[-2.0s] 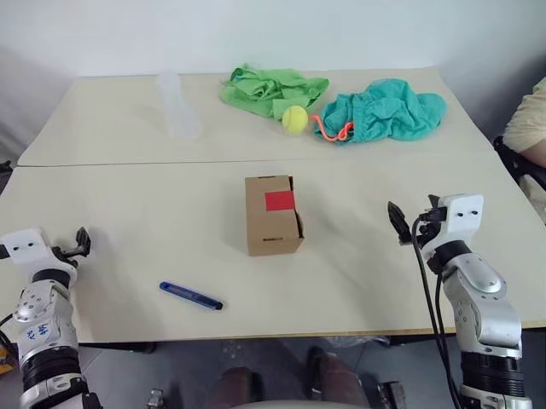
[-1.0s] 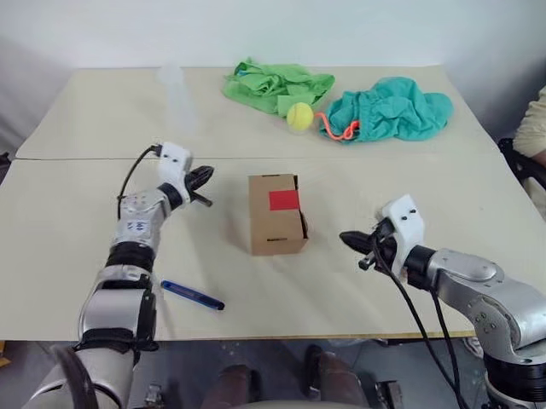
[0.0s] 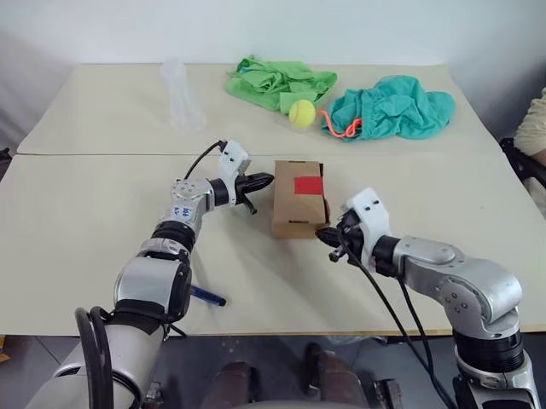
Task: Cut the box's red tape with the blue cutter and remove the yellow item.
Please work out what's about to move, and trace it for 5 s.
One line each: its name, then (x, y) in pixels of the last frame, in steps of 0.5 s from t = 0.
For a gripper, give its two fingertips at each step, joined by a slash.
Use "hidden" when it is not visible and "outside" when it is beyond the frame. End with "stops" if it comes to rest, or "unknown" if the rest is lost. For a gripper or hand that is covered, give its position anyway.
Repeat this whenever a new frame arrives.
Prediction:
cardboard box with red tape: (300, 199) (303, 197) (301, 197) (303, 197) (303, 196) (309, 195) (315, 195) (317, 197) (322, 212) (330, 225) (333, 236)
left gripper: (272, 176)/(274, 178) (267, 175)/(269, 177) (267, 183)/(269, 185) (271, 199)/(272, 201) (259, 200)/(260, 202) (253, 186)/(254, 188) (275, 168)/(277, 171) (278, 176)/(279, 179) (281, 192)/(281, 195) (284, 212)/(283, 216) (287, 219)/(285, 223)
right gripper: (316, 233)/(317, 231) (347, 216)/(349, 214) (350, 193)/(352, 191) (333, 181)/(335, 178) (352, 157)/(354, 155) (369, 168)/(371, 165) (347, 218)/(350, 216) (340, 228)/(342, 225) (347, 242)/(349, 239) (363, 251)/(365, 248) (365, 268)/(367, 266)

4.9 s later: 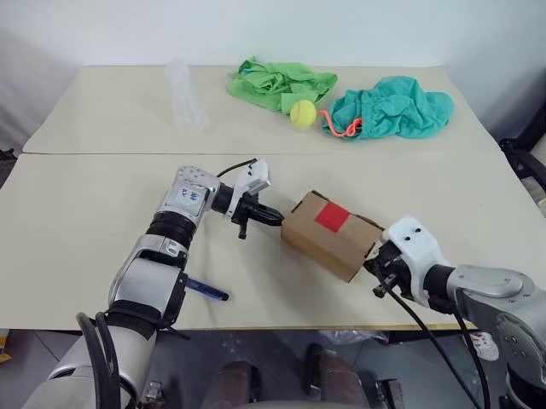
left gripper: (286, 220)/(284, 223) (290, 218)/(289, 221) (274, 210)/(275, 218) (231, 205)/(238, 227) (205, 223)/(210, 256) (206, 250)/(200, 290) (202, 263)/(193, 299) (196, 274)/(189, 296) (193, 281)/(189, 291) (195, 284)/(186, 310) (200, 279)/(190, 310)
right gripper: (363, 265)/(365, 262) (371, 281)/(372, 278) (372, 276)/(377, 266) (360, 251)/(372, 225) (343, 244)/(357, 206) (325, 259)/(335, 218) (322, 264)/(331, 222) stops

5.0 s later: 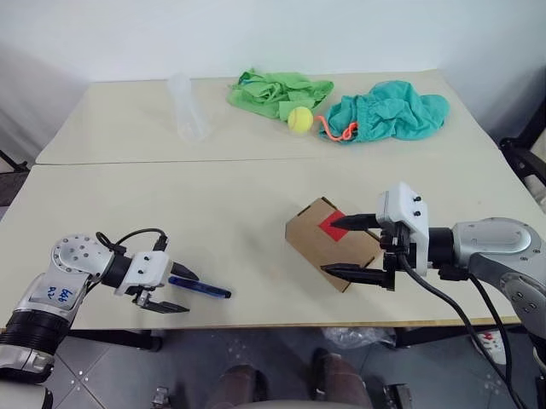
cardboard box with red tape: (335, 244) (335, 244) (335, 244) (337, 247) (330, 246) (330, 246) (329, 246) (327, 246) stops
blue cutter: (200, 287) (200, 288) (200, 288) (202, 290) (194, 293) (195, 291) (197, 303) (195, 306) stops
left gripper: (200, 279)/(190, 310) (199, 283)/(193, 302) (199, 285)/(196, 293) (210, 279)/(203, 315) (200, 285)/(191, 328) (200, 279)/(199, 301) (201, 297)/(200, 308) (203, 295)/(207, 304) (204, 257)/(212, 282) (195, 255)/(203, 290) (183, 283)/(187, 327)
right gripper: (320, 268)/(329, 224) (321, 268)/(330, 225) (317, 268)/(327, 224) (315, 270)/(324, 225) (315, 270)/(323, 226) (314, 270)/(323, 227) (315, 273)/(324, 229) (315, 274)/(324, 231) (315, 274)/(324, 231) (305, 279)/(313, 233) (289, 288)/(293, 235)

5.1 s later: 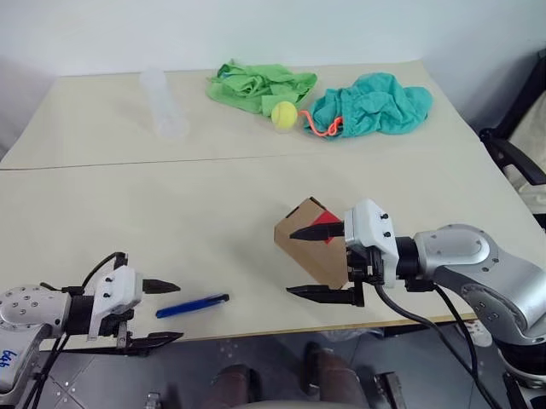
cardboard box with red tape: (324, 245) (327, 245) (329, 245) (328, 245) (319, 245) (313, 246) (318, 245) (320, 245) (319, 245) (312, 245) (304, 245)
blue cutter: (193, 306) (200, 298) (208, 289) (211, 284) (204, 287) (202, 290) (210, 288) (211, 288) (211, 288) (205, 291) (200, 292)
left gripper: (181, 289)/(184, 334) (186, 271)/(193, 312) (198, 247)/(209, 284) (211, 233)/(225, 268) (196, 234)/(204, 272) (183, 242)/(192, 281) (200, 235)/(212, 270) (208, 229)/(219, 263) (209, 245)/(220, 279) (198, 247)/(206, 284) (186, 249)/(194, 286)
right gripper: (286, 290)/(289, 236) (287, 290)/(291, 237) (289, 290)/(293, 237) (289, 288)/(294, 238) (289, 287)/(295, 236) (290, 286)/(295, 236) (291, 283)/(296, 233) (292, 285)/(298, 234) stops

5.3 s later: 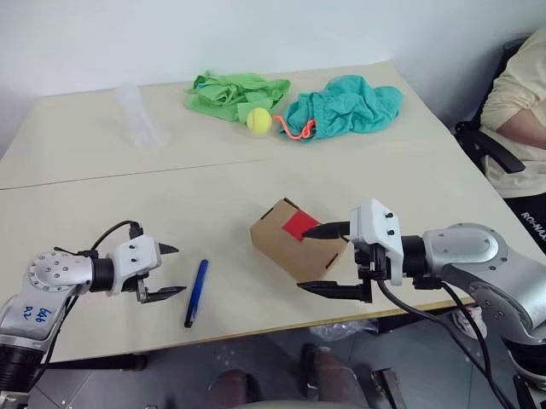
blue cutter: (197, 293) (210, 295) (211, 296) (209, 293) (208, 288) (207, 287) (207, 288) (207, 288) (205, 290) (208, 294) (209, 296)
left gripper: (179, 251)/(187, 287) (209, 241)/(220, 276) (218, 258)/(228, 294) (222, 268)/(224, 286) (221, 266)/(221, 271) (205, 249)/(206, 252) (195, 243)/(201, 260) (195, 245)/(206, 279) (171, 260)/(181, 296) (174, 278)/(182, 316) (188, 269)/(199, 306)

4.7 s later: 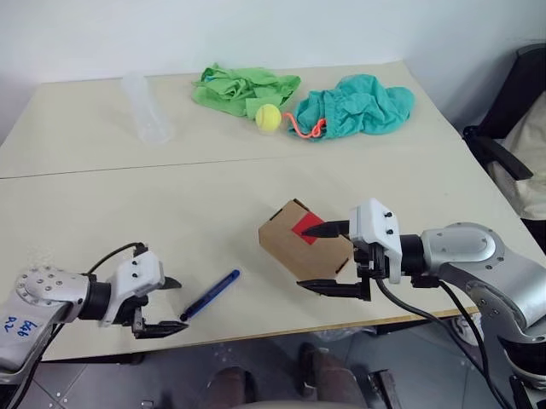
blue cutter: (210, 296) (209, 296) (209, 297) (210, 298) (223, 299) (236, 298) (250, 297) (251, 297) (249, 298) (231, 306) (231, 309)
left gripper: (182, 285)/(189, 325) (192, 257)/(206, 293) (184, 260)/(198, 295) (176, 276)/(188, 314) (194, 270)/(205, 308) (214, 262)/(225, 300) (234, 254)/(245, 291) (247, 231)/(261, 263) (261, 229)/(265, 265) (231, 247)/(229, 285) (212, 241)/(214, 279)

